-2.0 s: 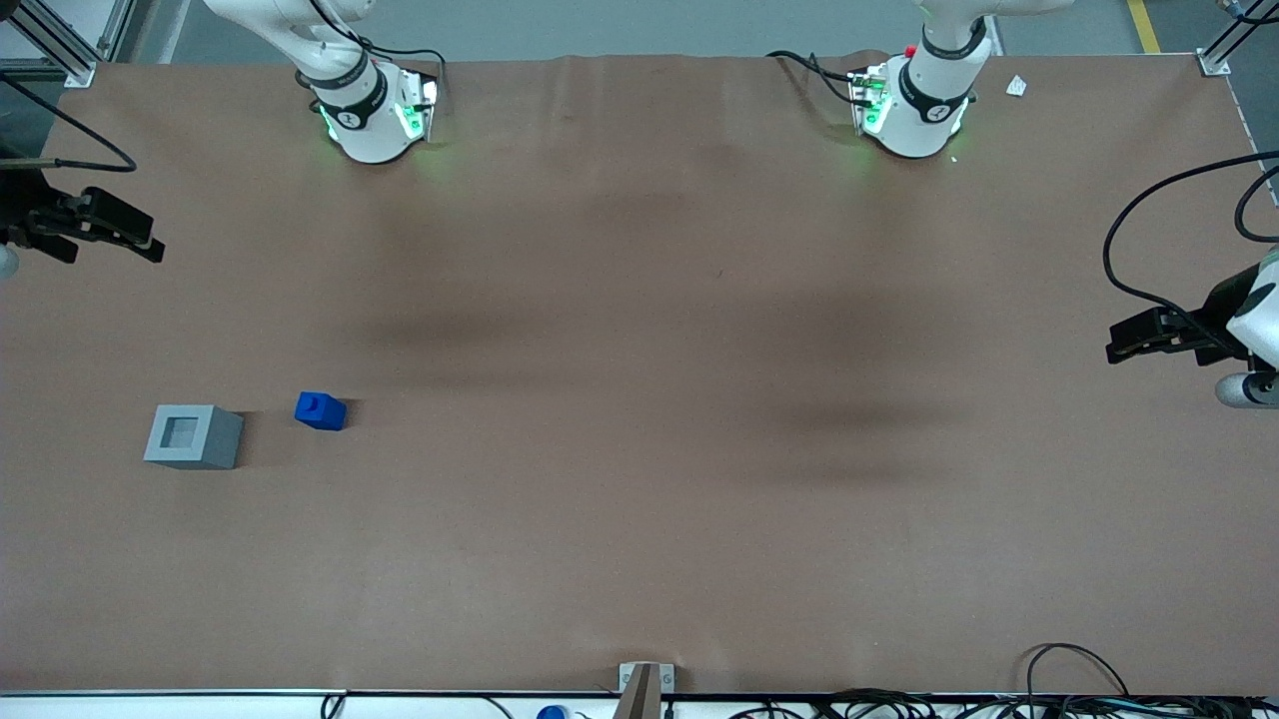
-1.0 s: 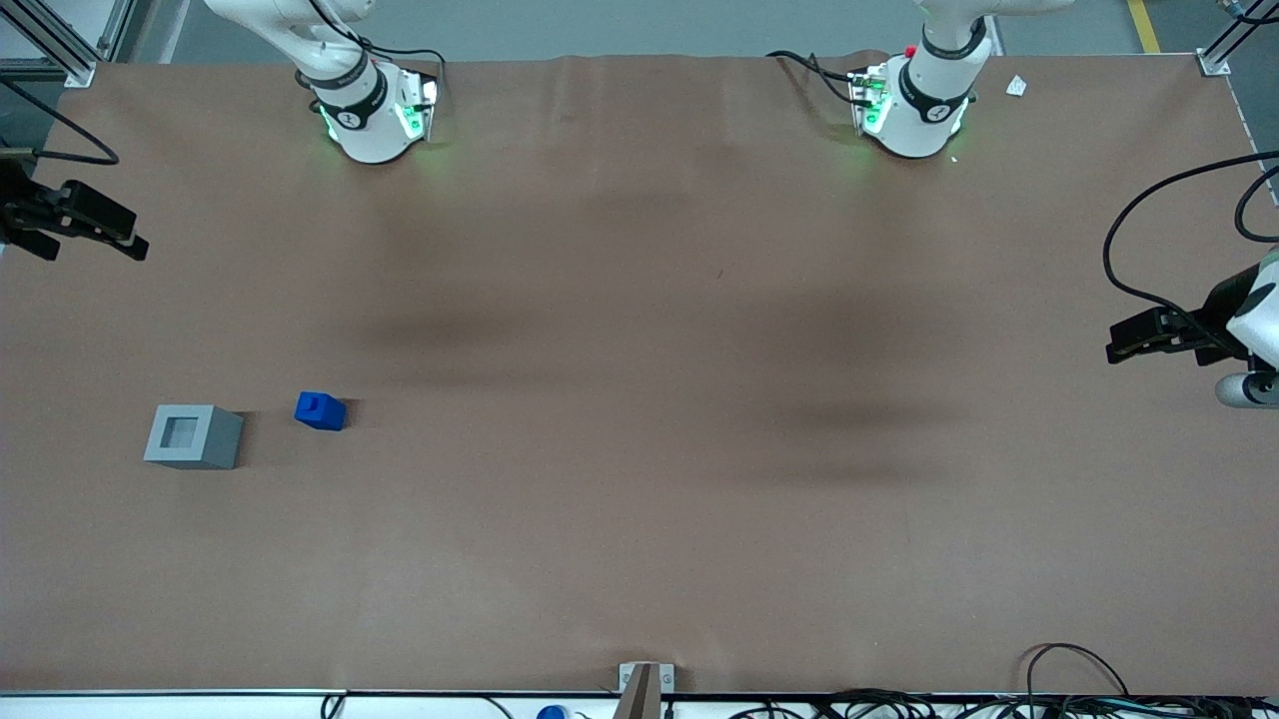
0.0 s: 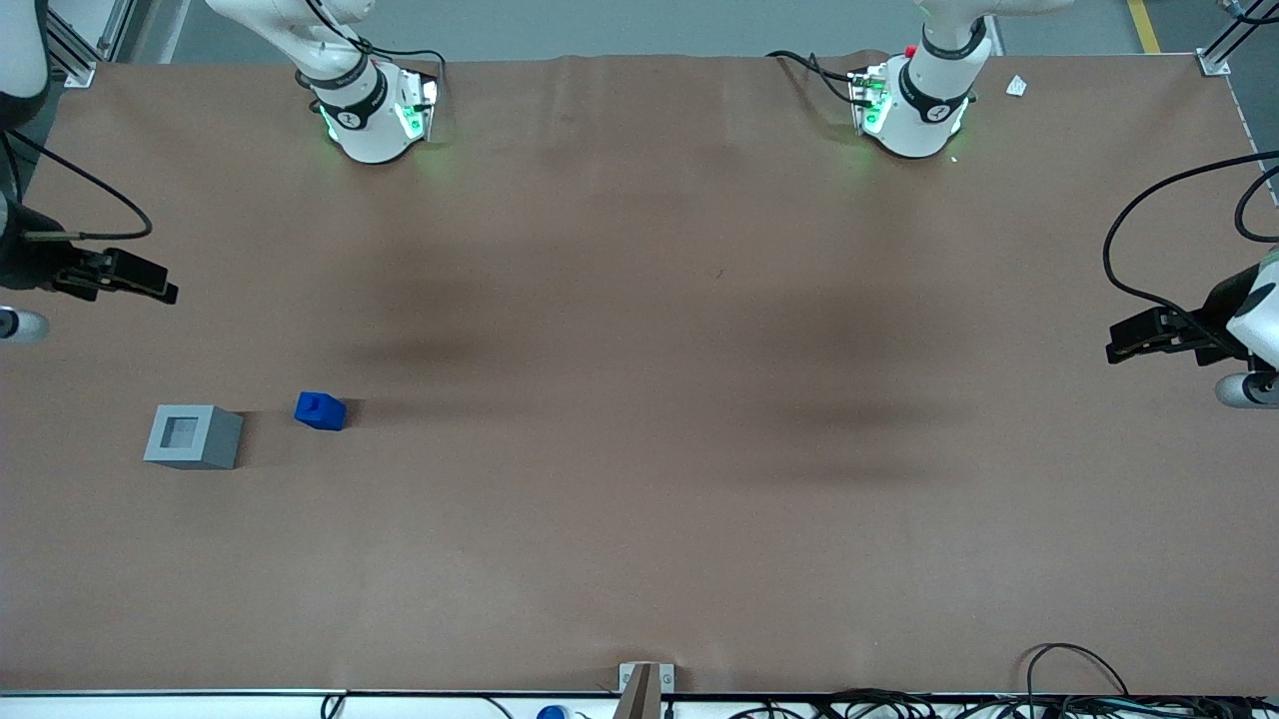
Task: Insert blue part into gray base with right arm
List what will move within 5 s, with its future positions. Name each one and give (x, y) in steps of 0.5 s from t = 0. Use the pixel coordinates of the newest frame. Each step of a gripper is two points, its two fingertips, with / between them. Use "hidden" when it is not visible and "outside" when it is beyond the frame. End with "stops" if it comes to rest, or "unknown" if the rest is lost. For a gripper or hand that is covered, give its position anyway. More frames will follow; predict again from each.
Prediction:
gripper: (104, 295)/(176, 297) (157, 325)/(222, 326) (223, 365)/(281, 366) (245, 396)/(301, 396) (274, 398)/(326, 398) (280, 402)/(331, 403) (282, 405)/(331, 406) (288, 408)/(334, 409) (292, 407)/(336, 408) (300, 406)/(335, 407) (305, 406)/(332, 406)

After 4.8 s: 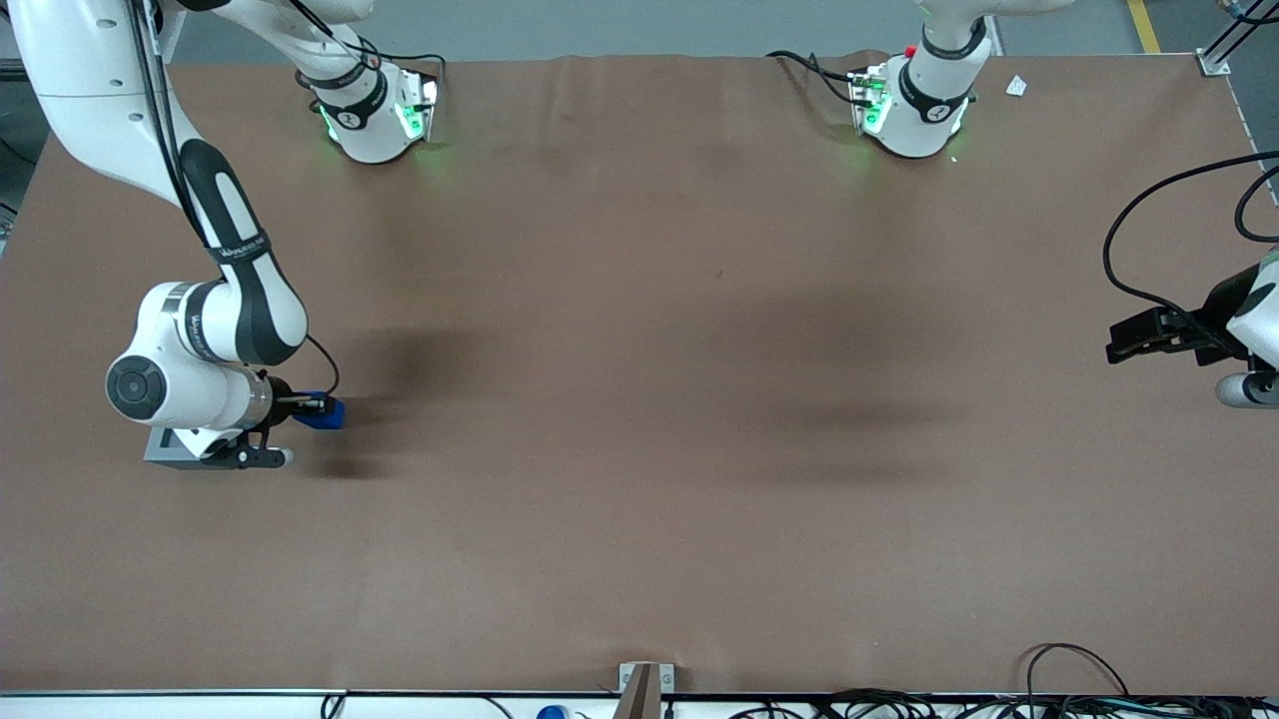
blue part: (320, 411) (325, 411) (314, 423) (293, 430) (272, 435) (237, 431) (192, 426) (159, 432) (137, 435) stops
gripper: (305, 406)/(332, 407) (310, 406)/(337, 406) (301, 418)/(328, 418) (283, 427)/(311, 427) (260, 430)/(290, 431) (227, 432)/(258, 433) (153, 414)/(186, 413) (102, 423)/(136, 423) (120, 429)/(153, 430) (118, 431)/(150, 433) (130, 430)/(160, 432)

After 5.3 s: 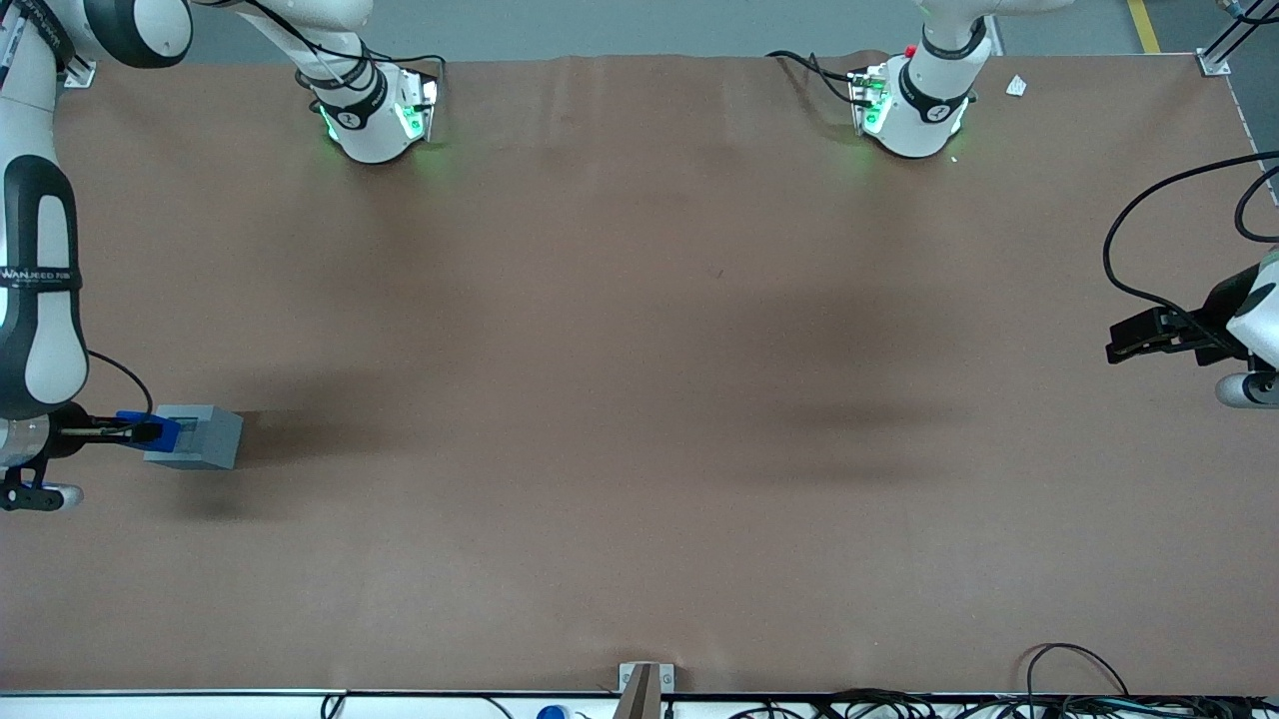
gripper: (130, 427)/(160, 430) (136, 424)/(166, 427) (141, 423)/(170, 425) (146, 421)/(175, 422) (144, 424)/(173, 426) (145, 423)/(174, 425) (146, 423)/(175, 425) (149, 422)/(178, 423) (149, 422)/(178, 424) (150, 425)/(179, 427) (141, 424)/(190, 427)

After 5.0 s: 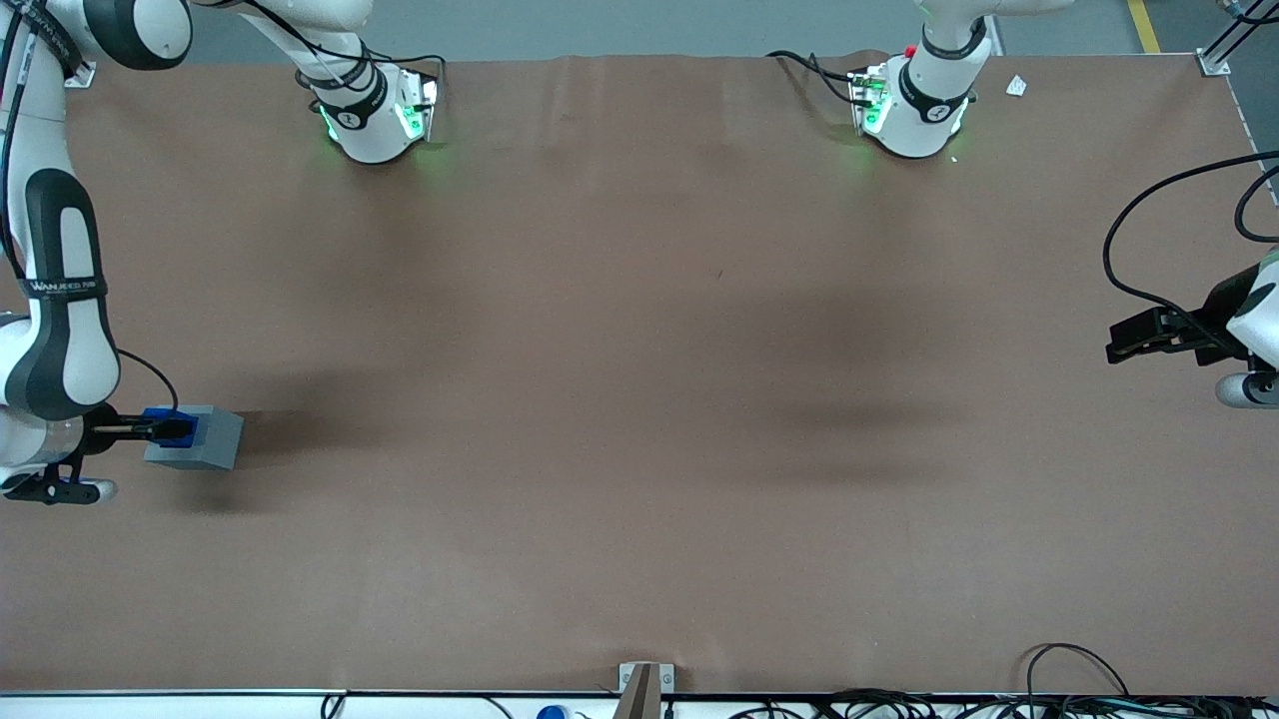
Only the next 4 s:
gripper: (141, 424)/(190, 427) (143, 424)/(198, 425) (87, 403)/(154, 400) (50, 347)/(128, 340) (45, 293)/(125, 282) (58, 250)/(136, 239) (76, 218)/(153, 207) (116, 201)/(194, 190) (106, 195)/(185, 184)

